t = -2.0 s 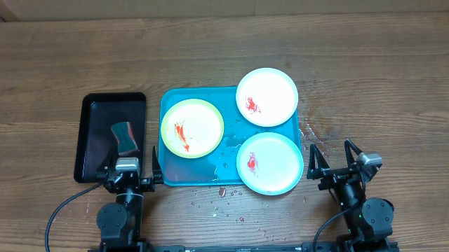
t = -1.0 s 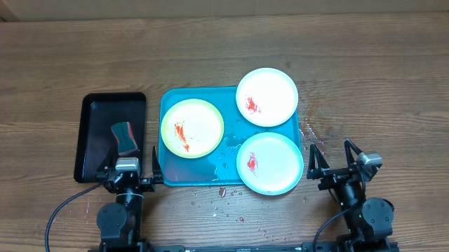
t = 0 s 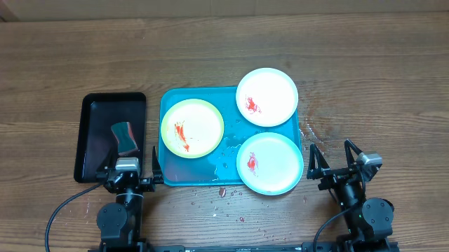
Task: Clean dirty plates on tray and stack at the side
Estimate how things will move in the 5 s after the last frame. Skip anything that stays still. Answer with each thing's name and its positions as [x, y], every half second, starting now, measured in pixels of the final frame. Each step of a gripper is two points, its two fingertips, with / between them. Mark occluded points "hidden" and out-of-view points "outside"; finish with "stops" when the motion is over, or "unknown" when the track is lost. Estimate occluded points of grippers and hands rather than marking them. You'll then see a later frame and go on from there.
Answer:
robot's left gripper: [114, 149]/[153, 148] [114, 149]/[153, 148] [114, 149]/[153, 148] [114, 149]/[153, 148] [114, 149]/[153, 148] [114, 149]/[153, 148] [114, 149]/[153, 148] [114, 149]/[153, 148] [115, 149]/[154, 148] [97, 145]/[142, 144] [108, 150]/[151, 149]
robot's right gripper: [311, 147]/[345, 141] [311, 147]/[345, 141] [311, 147]/[345, 141] [311, 147]/[345, 141] [311, 147]/[345, 141] [311, 147]/[345, 141] [311, 147]/[345, 141] [312, 146]/[346, 141] [301, 154]/[333, 144] [304, 142]/[339, 132] [307, 121]/[344, 113]

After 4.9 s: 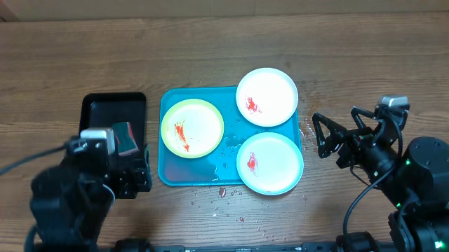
robot's left gripper: [102, 147]/[147, 146] [122, 132]/[160, 126] [95, 121]/[135, 108] [81, 127]/[121, 111] [84, 126]/[120, 111] [83, 123]/[119, 108] [83, 121]/[118, 106] [97, 116]/[127, 108] [104, 132]/[127, 125] [116, 141]/[130, 137] [125, 142]/[130, 141]
robot's right gripper: [308, 120]/[346, 112] [283, 110]/[314, 107] [229, 112]/[261, 110] [229, 118]/[255, 119] [228, 113]/[247, 114] [224, 119]/[237, 120] [224, 123]/[228, 123] [224, 124]/[224, 124] stops

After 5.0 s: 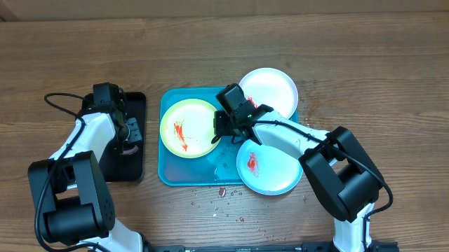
green and pink sponge: [126, 139] [120, 124] [163, 113] [173, 134] [185, 140] [184, 127] [192, 138] [186, 122] [189, 140] [185, 127] [184, 137]
robot's left gripper: [125, 142]/[130, 141] [120, 122]/[121, 122] [164, 116]/[164, 116] [169, 137]/[169, 137] [192, 141]/[192, 141] [174, 123]/[174, 123] [202, 140]/[202, 140] [181, 120]/[181, 120] [197, 143]/[197, 143] [188, 121]/[188, 121] [191, 141]/[191, 141]

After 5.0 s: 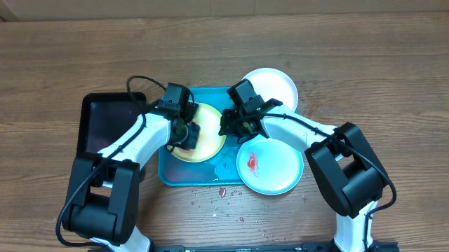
green and pink sponge: [184, 137] [188, 131] [184, 141] [176, 137] [181, 124] [186, 118] [185, 119] [180, 132] [192, 136] [190, 131] [184, 134]
robot's left gripper: [191, 141]/[191, 141] [185, 131]/[185, 131] [187, 144]/[187, 144] [174, 131]/[174, 131] [187, 126]/[187, 126] [175, 134]/[175, 134] [199, 129]/[199, 129] [167, 129]/[167, 129] [204, 140]/[204, 140] [197, 123]/[197, 123] [186, 146]/[187, 146]

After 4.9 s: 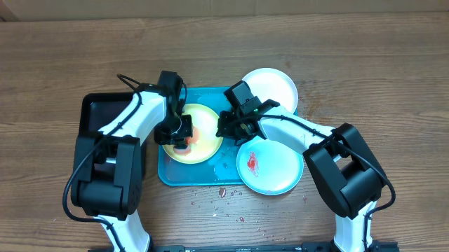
yellow-green plate: [192, 134] [196, 122] [195, 124] [195, 124] [198, 126] [215, 126] [224, 110] [231, 92] [231, 90] [225, 108] [228, 131]
green and pink sponge: [182, 137] [194, 120] [169, 121] [167, 106] [167, 94] [170, 94] stops
robot's left gripper: [183, 143]/[183, 143] [200, 124]/[200, 124] [167, 123]/[167, 123] [166, 91]/[166, 91] [167, 92]/[167, 92] [172, 92]/[172, 92] stops
robot's right gripper: [225, 131]/[226, 131] [229, 128]/[229, 128] [229, 128]/[229, 128] [222, 118]/[228, 118] [231, 127]/[231, 127] [250, 119]/[250, 119] [253, 117]/[253, 117] [262, 105]/[262, 105] [262, 105]/[262, 105] [247, 131]/[247, 131] [269, 122]/[269, 122]

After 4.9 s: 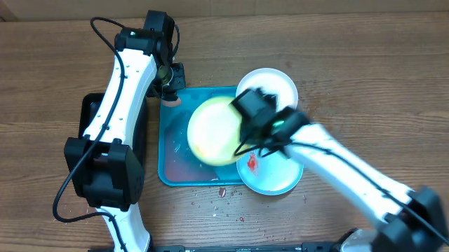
yellow-green plate: [219, 131] [266, 130] [313, 129] [342, 129] stops
light blue plate: [270, 163] [270, 163] [270, 163] [270, 163] [270, 163] [270, 163] [270, 163] [270, 163] [269, 164] [265, 169] [232, 143]
robot's right gripper: [257, 131]/[257, 132] [329, 118]/[329, 118] [371, 142]/[371, 143] [366, 151]/[366, 151] [359, 150]/[366, 158] [325, 153]/[333, 159] [300, 170]/[309, 173] [300, 170]/[308, 172] [303, 173]/[305, 174] [297, 175]/[297, 175] [265, 149]/[265, 149]

